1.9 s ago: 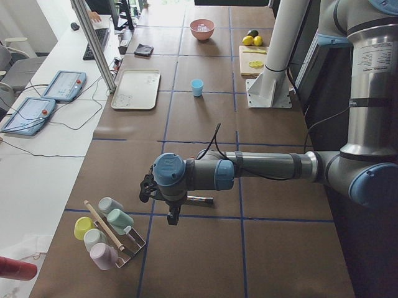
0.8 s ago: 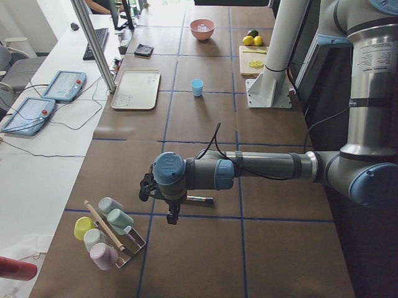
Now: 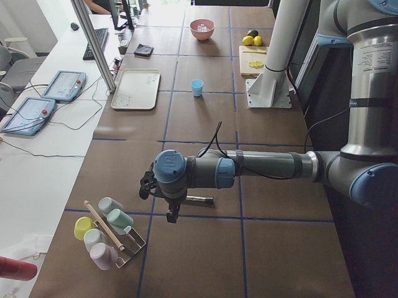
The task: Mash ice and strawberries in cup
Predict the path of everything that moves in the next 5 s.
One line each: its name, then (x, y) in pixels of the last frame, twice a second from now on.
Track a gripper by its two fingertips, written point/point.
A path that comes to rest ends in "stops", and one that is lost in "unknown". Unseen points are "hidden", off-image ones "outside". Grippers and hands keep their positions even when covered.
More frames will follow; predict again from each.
robot's right gripper: (192, 5)/(192, 0) (192, 13)/(192, 8) (194, 19)/(193, 15) (196, 23)/(195, 19) (197, 26)/(196, 21) (197, 27)/(196, 23) (198, 28)/(197, 23) (199, 29)/(198, 24) (199, 29)/(198, 25) (199, 29)/(198, 26) (197, 24)/(196, 23)

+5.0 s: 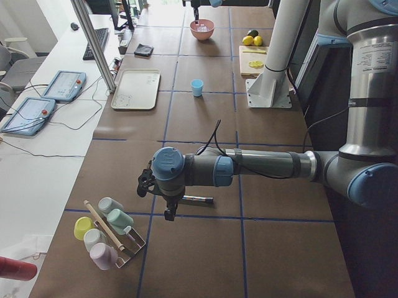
clear ice cube: (197, 23) (190, 19) (188, 26) (194, 55) (197, 73) (197, 76) (197, 79) (197, 82) (197, 83) hidden hidden
robot's right gripper: (197, 24)/(196, 23) (192, 15)/(192, 13) (186, 20)/(186, 19) (195, 51)/(195, 49) (198, 76)/(198, 74) (199, 80)/(199, 78) (197, 80)/(197, 78) (196, 81)/(196, 79) (195, 83)/(196, 76) (195, 83)/(196, 75) (193, 80)/(195, 71)

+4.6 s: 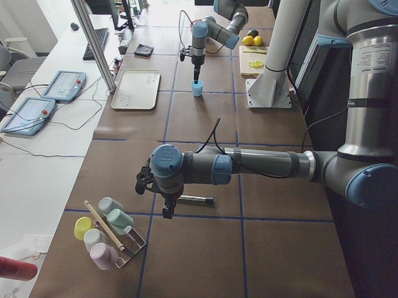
robot's right gripper: (195, 83)/(196, 74) (192, 78)/(194, 69) (190, 48)/(192, 41) (192, 21)/(193, 14) (199, 12)/(199, 5) (201, 16)/(202, 10) (204, 22)/(204, 16) (204, 24)/(204, 19) (205, 25)/(204, 21) (205, 28)/(204, 23) (206, 29)/(205, 24)

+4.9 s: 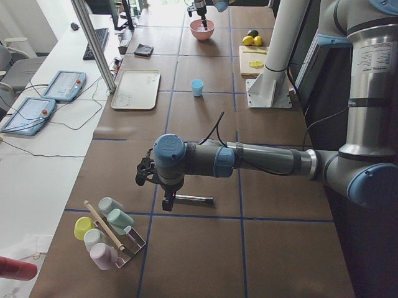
clear ice cube: (205, 29) (205, 29) (205, 29) (205, 29) (205, 26) (201, 22) (191, 32) (192, 49) (194, 67) (195, 79) (195, 81)
robot's right gripper: (206, 29)/(205, 24) (205, 30)/(204, 25) (205, 30)/(204, 26) (205, 30)/(204, 27) (205, 27)/(204, 25) (202, 17)/(201, 16) (191, 27)/(191, 25) (191, 55)/(192, 53) (193, 74)/(193, 72) (194, 79)/(195, 77) (194, 80)/(195, 77)

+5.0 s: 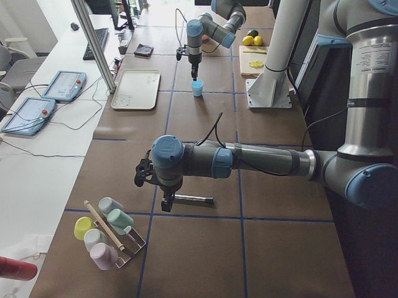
robot's left gripper: (170, 207)/(175, 184) (170, 207)/(175, 184) (170, 206)/(175, 184) (169, 205)/(175, 183) (168, 204)/(174, 181) (167, 201)/(173, 178) stops
robot's right gripper: (194, 80)/(195, 77) (194, 81)/(195, 74) (193, 81)/(195, 72) (192, 69)/(194, 60) (195, 36)/(197, 30) (200, 15)/(199, 9) (202, 18)/(201, 12) (202, 23)/(202, 17) (204, 26)/(203, 20) (203, 28)/(203, 23) (203, 28)/(202, 23)

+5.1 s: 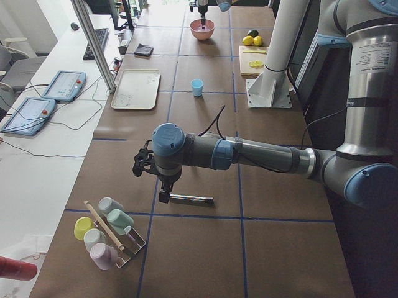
clear ice cube: (203, 28) (203, 24) (203, 19) (199, 25) (191, 40) (193, 55) (194, 71) (195, 82) (196, 83) (196, 84) hidden
robot's right gripper: (203, 28)/(202, 23) (203, 27)/(202, 25) (203, 21)/(203, 19) (196, 16)/(195, 15) (191, 38)/(191, 37) (193, 65)/(194, 63) (194, 79)/(195, 77) (195, 82)/(196, 80) (196, 83)/(197, 80) (196, 83)/(197, 80) (196, 84)/(197, 77)

